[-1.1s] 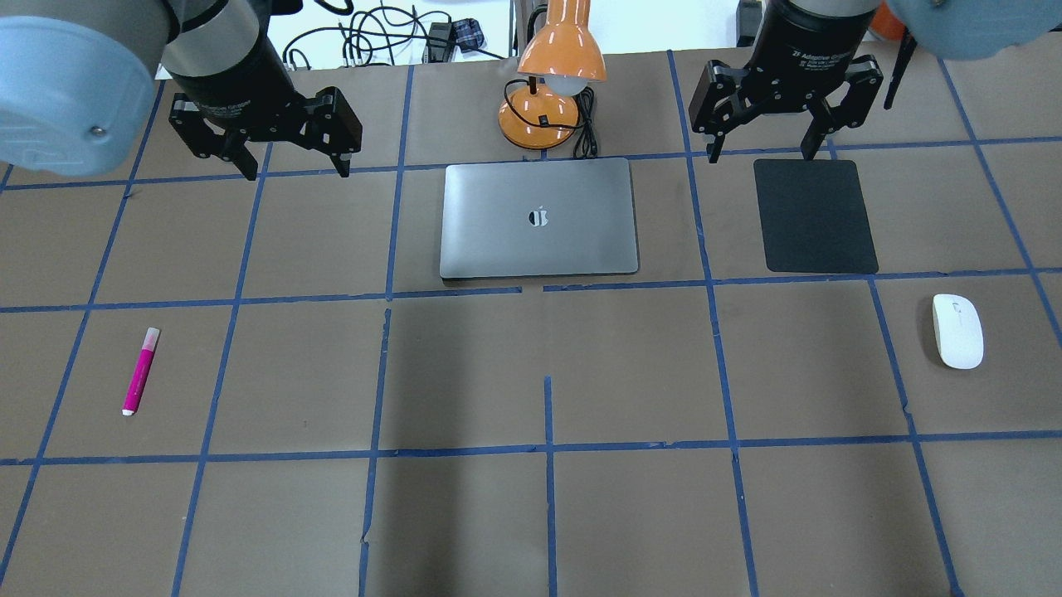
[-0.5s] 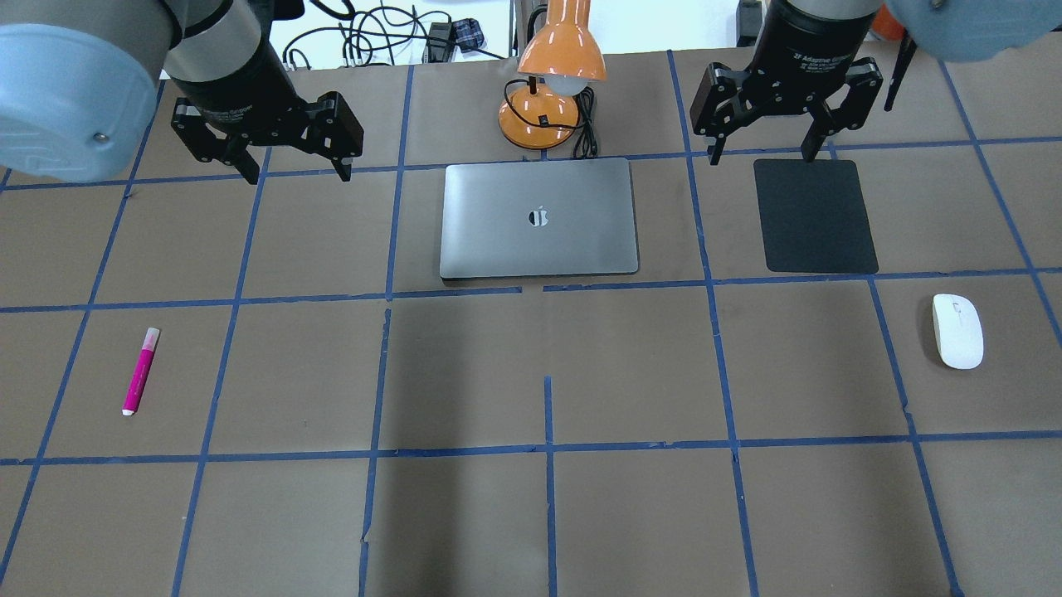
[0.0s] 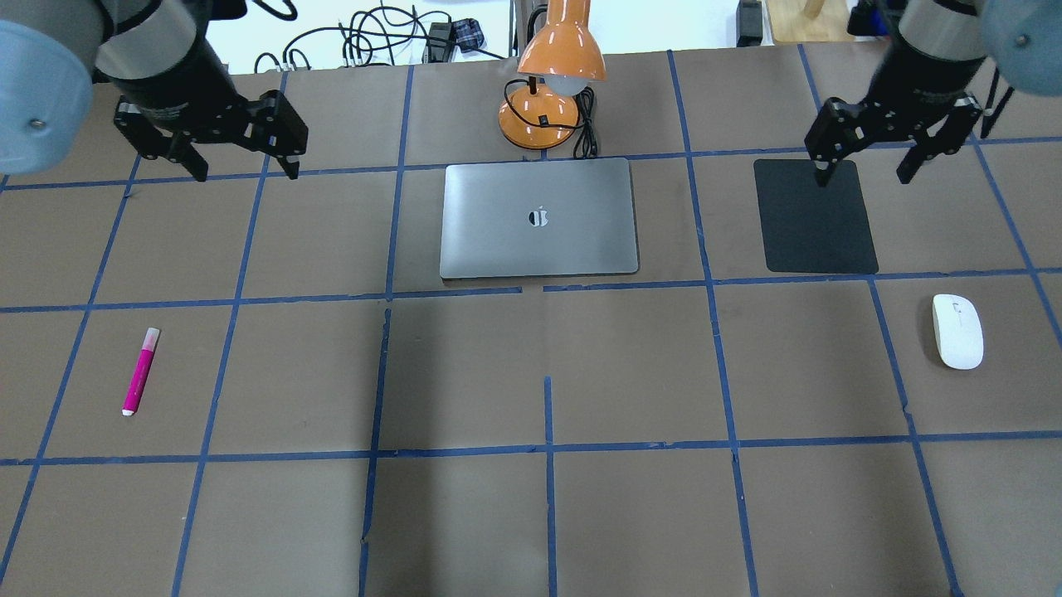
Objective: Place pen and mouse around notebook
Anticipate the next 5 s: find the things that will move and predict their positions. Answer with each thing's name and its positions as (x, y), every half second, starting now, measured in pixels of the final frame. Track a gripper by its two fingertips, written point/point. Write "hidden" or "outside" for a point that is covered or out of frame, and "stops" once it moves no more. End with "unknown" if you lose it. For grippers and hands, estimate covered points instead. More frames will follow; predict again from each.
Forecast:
pink pen: (141, 371) (141, 371) (141, 371) (141, 371) (140, 370) (139, 361) (194, 321) (318, 288) (452, 313) (533, 331) (538, 337)
white computer mouse: (957, 330) (957, 330) (957, 330) (957, 330) (959, 330) (960, 320) (904, 259) (823, 215) (812, 217) stops
robot's left gripper: (210, 176)/(293, 173) (93, 242)/(166, 244) (80, 333)/(140, 339) (106, 365)/(158, 372) (122, 371)/(160, 376) (133, 366)/(144, 367) (180, 322)/(190, 319) (329, 282)/(338, 275) (477, 323)/(481, 313) (547, 329)/(547, 319) (552, 336)/(553, 326)
robot's right gripper: (818, 182)/(894, 179) (906, 260)/(975, 259) (928, 307)/(993, 306) (920, 320)/(983, 319) (920, 325)/(979, 322) (939, 321)/(980, 319) (874, 243)/(915, 241) (795, 209)/(832, 207) (786, 213)/(824, 212) (780, 193)/(838, 193) (758, 156)/(823, 151)

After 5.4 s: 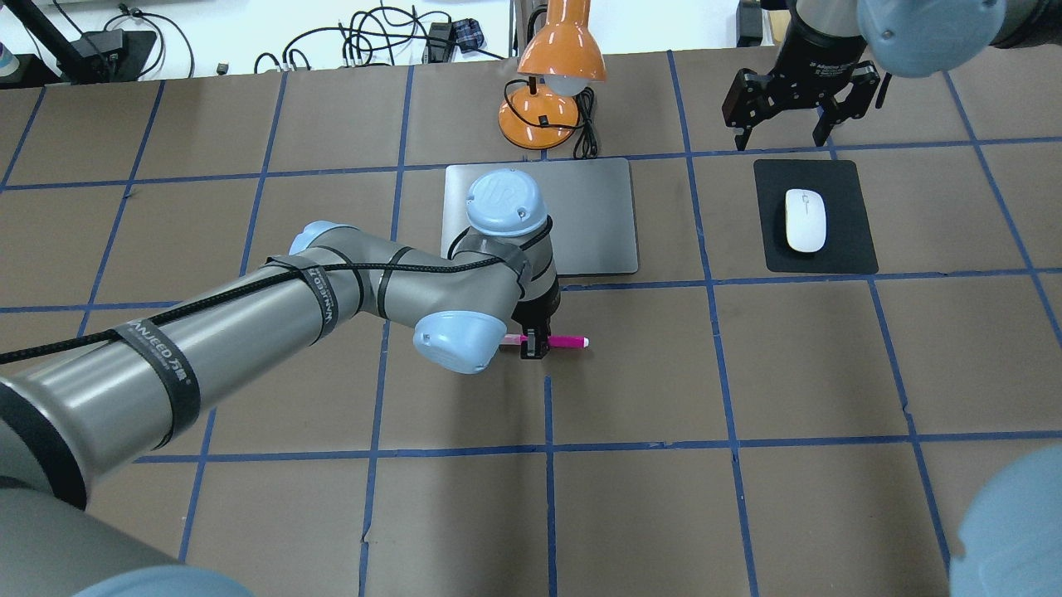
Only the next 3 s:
robot's left gripper: (543, 346)/(544, 336) (534, 340)/(539, 300) (452, 281)/(496, 230) (320, 214)/(395, 181) (244, 201)/(327, 185) stops
robot's right gripper: (740, 146)/(812, 142) (716, 147)/(801, 141) (724, 149)/(814, 144) (723, 153)/(813, 148) (722, 151)/(812, 146) (721, 149)/(811, 144) (719, 161)/(807, 156)

